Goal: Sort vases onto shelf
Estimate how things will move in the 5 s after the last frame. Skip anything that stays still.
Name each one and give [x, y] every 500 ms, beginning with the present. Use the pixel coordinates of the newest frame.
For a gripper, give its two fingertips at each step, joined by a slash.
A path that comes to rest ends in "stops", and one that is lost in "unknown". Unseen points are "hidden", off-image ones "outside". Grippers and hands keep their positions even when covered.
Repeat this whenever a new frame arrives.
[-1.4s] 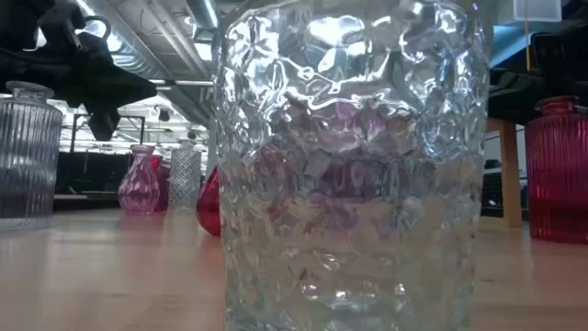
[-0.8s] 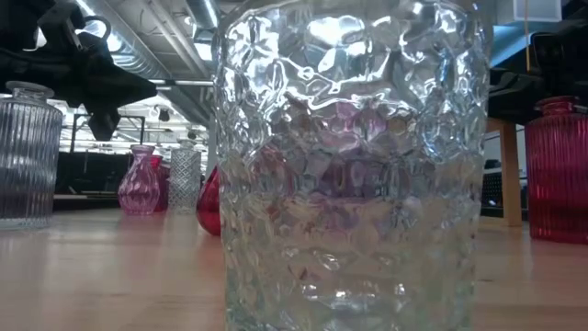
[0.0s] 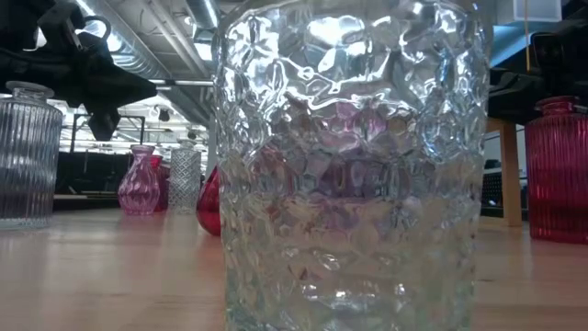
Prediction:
robot's left gripper: [155, 92]/[154, 89] [155, 92]/[154, 89] [155, 92]/[154, 89] [158, 92]/[158, 89] [158, 53]/[157, 50] [158, 47]/[158, 44] [155, 36]/[154, 33] stops
robot's right gripper: [462, 100]/[462, 100] [462, 100]/[462, 100] [462, 100]/[462, 100] [462, 99]/[462, 99] [463, 79]/[463, 79] [467, 74]/[467, 74] [473, 43]/[473, 43] [458, 35]/[458, 35] [455, 41]/[455, 41] outside outside

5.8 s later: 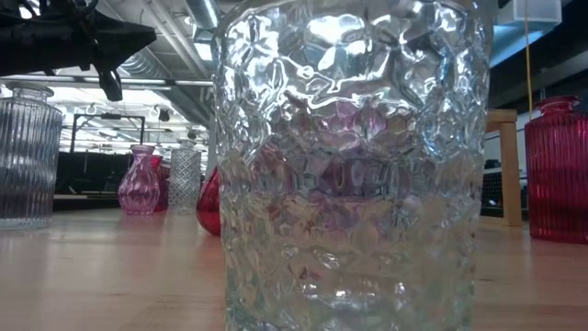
robot's left gripper: [155, 35]/[154, 32] [155, 36]/[154, 33] outside outside outside outside outside outside stops

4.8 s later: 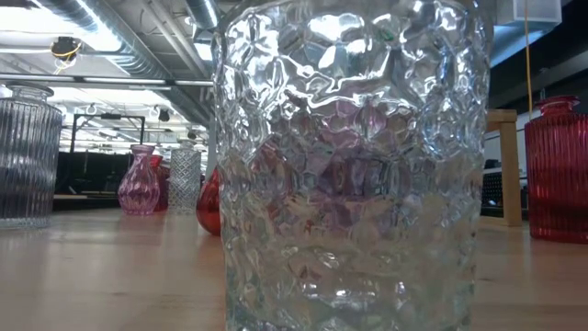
small red glass vase: [155, 184] [155, 184] [155, 184] [155, 184] [155, 184] [155, 184] [155, 184] [155, 184] [155, 184] [151, 182] [143, 176]
robot's left gripper: outside outside outside outside [194, 35]/[198, 30] [158, 82]/[164, 81] [138, 129]/[157, 129] [138, 150]/[156, 150] [139, 161]/[156, 161] [144, 168]/[154, 166] [145, 162]/[146, 162]

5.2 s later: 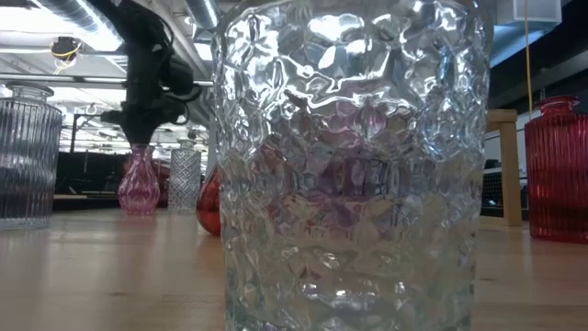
small red glass vase: [140, 175] [171, 99] hidden hidden hidden hidden hidden hidden hidden hidden hidden
robot's left gripper: [139, 154]/[140, 153] [163, 81]/[164, 81] [223, 7]/[224, 5] outside outside outside outside outside outside [231, 12]/outside [240, 3]/outside
robot's right gripper: outside outside outside outside outside [293, 6]/outside [293, 8]/[294, 3] outside outside [379, 22]/[385, 31] [414, 67]/[427, 71]

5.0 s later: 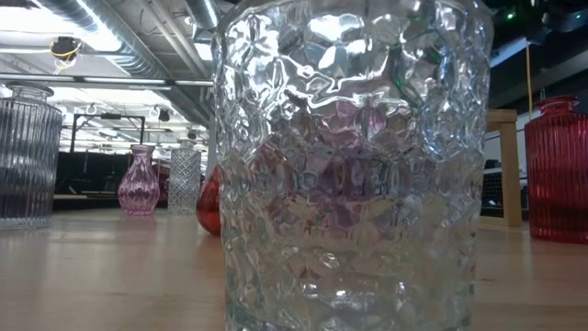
robot's left gripper: [240, 3]/outside [239, 4]/outside [238, 4]/outside [238, 4]/outside [239, 4]/outside [239, 4]/outside [239, 3]/outside [239, 3]/outside [220, 23]/[228, 11] [175, 108]/[190, 105] [188, 126]/[202, 121]
robot's right gripper: [414, 67]/[427, 71] [407, 91]/[422, 93] [405, 104]/[421, 105] [409, 112]/[425, 112] [406, 113]/[422, 114] [404, 112]/[426, 112] [404, 77]/[427, 78] outside outside outside outside

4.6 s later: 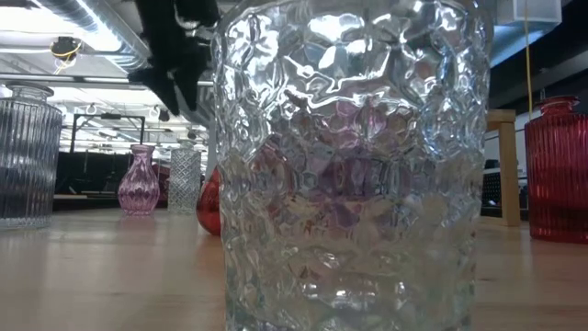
clear diamond-pattern vase: [185, 177] [185, 177] [185, 177] [186, 177] [188, 177] [184, 177] [182, 178] [182, 178] [182, 178] [177, 175] [178, 139]
robot's left gripper: [181, 116]/[196, 111] [190, 130]/[204, 124] [184, 137]/[198, 133] [189, 149]/[202, 145] [186, 151]/[200, 146] [177, 144]/[191, 140] [176, 142]/[191, 137] [171, 143]/[185, 139] [172, 151]/[185, 147] [176, 152]/[178, 151] [173, 117]/[175, 116]

